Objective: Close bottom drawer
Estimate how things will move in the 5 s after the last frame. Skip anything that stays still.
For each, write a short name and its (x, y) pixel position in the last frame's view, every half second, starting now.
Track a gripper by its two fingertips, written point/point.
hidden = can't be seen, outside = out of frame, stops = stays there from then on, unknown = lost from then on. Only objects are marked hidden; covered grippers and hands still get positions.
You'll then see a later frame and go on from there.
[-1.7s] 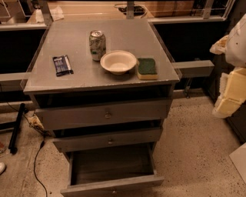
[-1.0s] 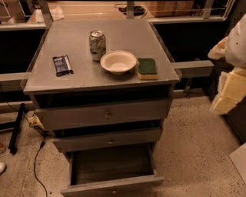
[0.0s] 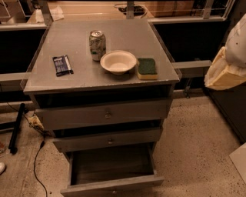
robot gripper with yellow fingers: (205, 80)/(206, 85) (200, 92)/(201, 97) (195, 104)/(196, 109) (181, 130)/(181, 134) (172, 148)/(172, 152) (166, 160)/(166, 164) outside outside outside outside outside

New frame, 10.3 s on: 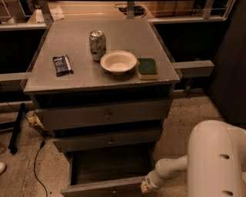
gray wooden drawer: (112, 172) (112, 172) (112, 171) (112, 171) (112, 170) (111, 169) (111, 167) (111, 167) (111, 167) (111, 166) (111, 164)
robot gripper with yellow fingers: (141, 187)/(143, 192) (141, 187)/(142, 192) (139, 186)/(140, 191) (137, 186)/(138, 191) (134, 186)/(135, 191) (131, 184)/(132, 188) (130, 181)/(131, 185) (133, 185)/(134, 190) (129, 183)/(131, 188) (126, 182)/(128, 187) (125, 180)/(126, 185)

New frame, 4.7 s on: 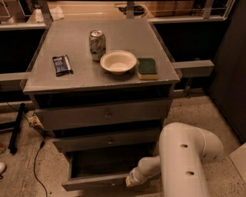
gray wooden drawer: (111, 165) (111, 164) (111, 162) (111, 161) (111, 160) stops
robot gripper with yellow fingers: (126, 182)/(127, 186) (124, 180)/(125, 184) (122, 177)/(123, 181) (119, 175)/(121, 179) (118, 173)/(119, 177) (117, 173)/(119, 177) (117, 173)/(118, 177) (122, 176)/(123, 180) (126, 180)/(127, 185) (125, 177)/(126, 182) (123, 174)/(124, 178)

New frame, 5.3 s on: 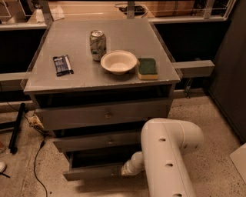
robot gripper with yellow fingers: (122, 171)/(122, 175) (121, 170)/(121, 174) (120, 169)/(120, 174) (116, 167)/(117, 171) (111, 164)/(111, 168) (111, 164)/(112, 168) (120, 169)/(120, 173) (132, 177)/(133, 182) (133, 179)/(134, 183) (128, 173)/(128, 177) (121, 165)/(122, 169)

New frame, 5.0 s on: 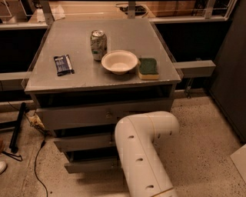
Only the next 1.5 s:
robot gripper with yellow fingers: (121, 165)/(122, 169) (118, 160)/(118, 164) (115, 157)/(116, 161) (114, 156)/(115, 160)

